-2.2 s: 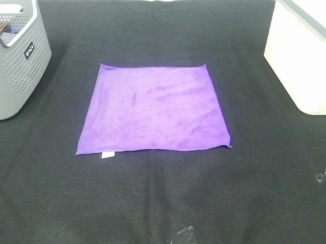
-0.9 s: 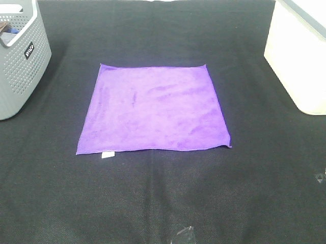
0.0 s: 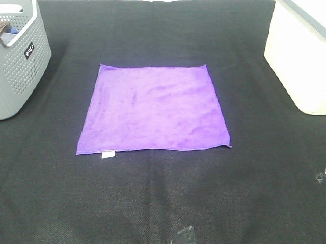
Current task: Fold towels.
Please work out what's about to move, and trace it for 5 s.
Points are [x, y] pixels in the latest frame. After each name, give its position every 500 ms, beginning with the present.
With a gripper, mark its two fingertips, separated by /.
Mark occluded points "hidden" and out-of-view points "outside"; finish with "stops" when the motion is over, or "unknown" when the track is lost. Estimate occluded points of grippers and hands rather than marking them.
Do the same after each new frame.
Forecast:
left gripper: outside outside outside outside outside outside outside [65, 117]/[23, 124] [86, 125]/[50, 135] [85, 132]/[50, 142] [87, 135]/[52, 144]
right gripper: outside outside outside outside outside [290, 123]/[323, 128] [253, 97]/[296, 108] [237, 96]/[268, 116] [231, 116]/[264, 135] [228, 119]/[260, 137] [216, 121]/[246, 137]

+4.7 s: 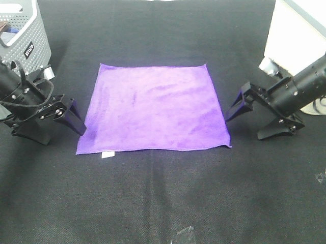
purple towel: [154, 110] [154, 110] [154, 109] [154, 108] [154, 109] [152, 134] [154, 119] [156, 107] [157, 102] [157, 104] [157, 106]
left gripper: [83, 134]/[48, 143] [89, 136]/[54, 145] [100, 143]/[80, 148] [103, 146]/[99, 148] [101, 148]/[99, 150] [80, 174]/[77, 177] [88, 124]/[85, 126] [102, 92]/[99, 94] [109, 83]/[106, 85] [114, 87]/[100, 89] [113, 84]/[81, 87]
right gripper: [227, 120]/[258, 137] [211, 121]/[241, 137] [203, 134]/[221, 142] [204, 144]/[208, 147] [207, 149]/[210, 151] [216, 175]/[219, 179] [208, 123]/[211, 126] [205, 91]/[207, 94] [203, 81]/[206, 83] [198, 87]/[212, 91] [199, 88]/[226, 95]

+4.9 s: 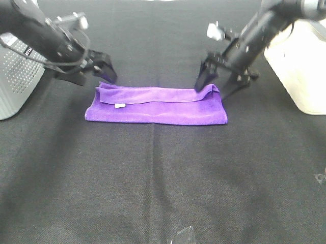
purple towel: [157, 106] [157, 106] [157, 106] [159, 106] [164, 106] [166, 107] [168, 108] [170, 109] [175, 107] stops
left gripper: [114, 82]/[83, 84] [105, 100]/[75, 105] [104, 99]/[77, 107] [123, 101]/[96, 106] [123, 111]/[116, 112] [134, 109]/[131, 111] [147, 106]/[144, 108] [161, 103]/[158, 105] [192, 90]/[178, 93] [202, 85]/[176, 86] [163, 68]/[132, 63]
right gripper: [197, 90]/[224, 97] [209, 73]/[239, 79] [215, 70]/[246, 76] [215, 69]/[247, 76] [215, 69]/[247, 76] [223, 50]/[255, 57] [231, 29]/[265, 35] [239, 7]/[274, 13] [244, 0]/[279, 4] [244, 0]/[279, 2] [264, 2]/[304, 5]

